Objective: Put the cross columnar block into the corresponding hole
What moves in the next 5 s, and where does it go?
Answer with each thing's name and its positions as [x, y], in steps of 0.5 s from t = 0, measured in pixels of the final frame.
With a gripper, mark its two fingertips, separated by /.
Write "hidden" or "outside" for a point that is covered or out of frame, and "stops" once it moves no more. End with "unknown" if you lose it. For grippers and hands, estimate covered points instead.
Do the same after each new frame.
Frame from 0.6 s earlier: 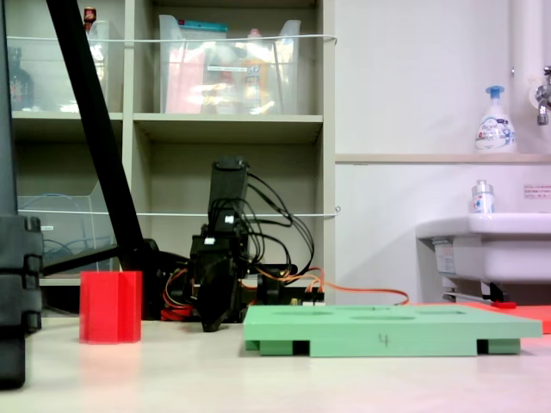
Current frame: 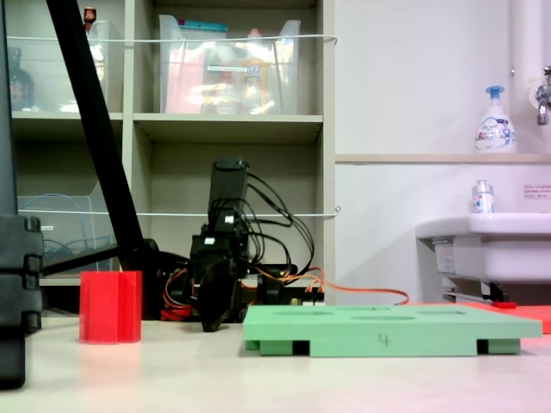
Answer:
red cross-shaped block: [110, 307] [110, 307] [110, 307] [110, 307] [110, 307] [110, 307] [112, 304] [175, 292] [239, 280] [302, 268] [325, 277]
gripper: [227, 370]/[227, 342] [217, 370]/[222, 342] [196, 353]/[202, 343] [183, 275]/[191, 258] [163, 272]/[173, 257] [161, 291]/[170, 289] [160, 304]/[166, 306] [164, 291]/[166, 292] [205, 246]/[241, 237] [263, 268]/[320, 264] [293, 272]/[347, 267]

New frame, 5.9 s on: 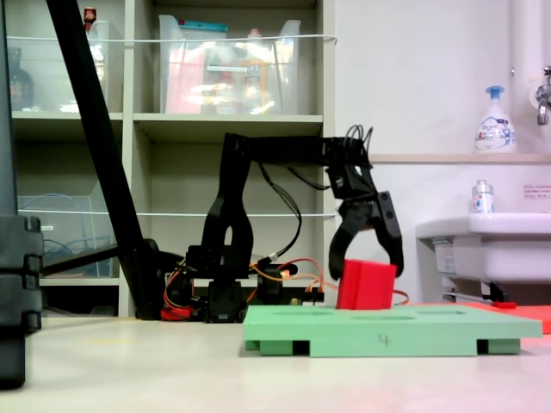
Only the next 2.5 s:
gripper: [323, 289]/[376, 285] [295, 290]/[376, 286] [251, 230]/[311, 177] [239, 354]/[247, 317] [232, 369]/[240, 341] [232, 370]/[239, 341]

